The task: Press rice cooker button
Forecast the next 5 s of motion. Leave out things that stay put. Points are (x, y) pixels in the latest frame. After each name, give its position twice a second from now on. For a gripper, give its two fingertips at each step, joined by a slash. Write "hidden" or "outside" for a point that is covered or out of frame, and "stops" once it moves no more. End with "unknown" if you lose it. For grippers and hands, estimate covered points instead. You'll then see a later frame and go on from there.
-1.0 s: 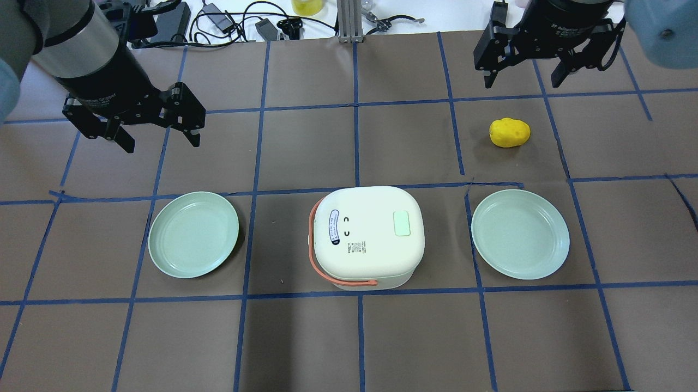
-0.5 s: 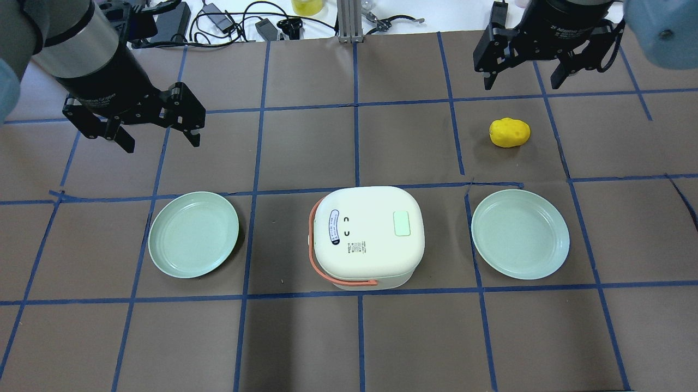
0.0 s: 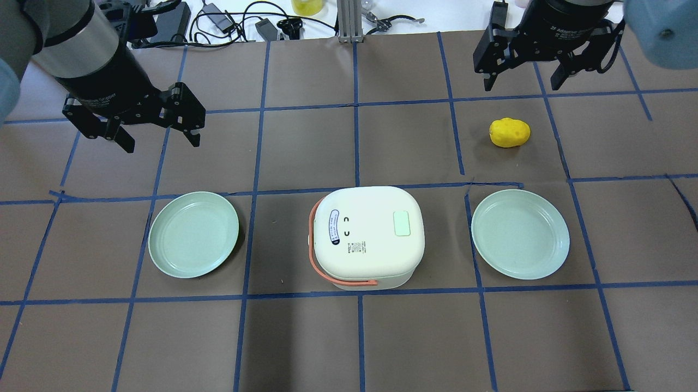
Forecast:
white rice cooker lid: (369, 232) (369, 232) (369, 232) (369, 232) (369, 232) (369, 232) (369, 232) (369, 232) (369, 232) (370, 232) (355, 226)
robot's right gripper: (490, 85)/(552, 84) (490, 95)/(552, 94) (491, 97)/(543, 97) (498, 102)/(510, 102) (484, 110)/(488, 110) (446, 129)/(447, 129) (414, 171)/(415, 171) (406, 203)/(406, 203) (404, 218)/(405, 218) (404, 222)/(405, 222) (396, 194)/(424, 195)

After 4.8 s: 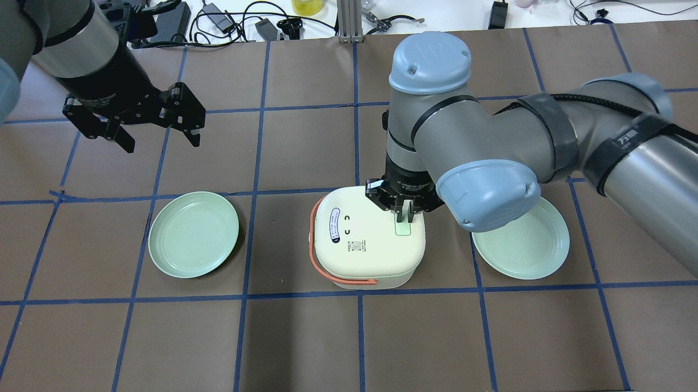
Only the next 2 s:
white rice cooker lid: (370, 232) (336, 219) (315, 210) stops
robot's right gripper: (398, 213)/(414, 213) (413, 154)/(463, 155) (478, 96)/(537, 95) (496, 84)/(555, 83) (503, 77)/(564, 74)

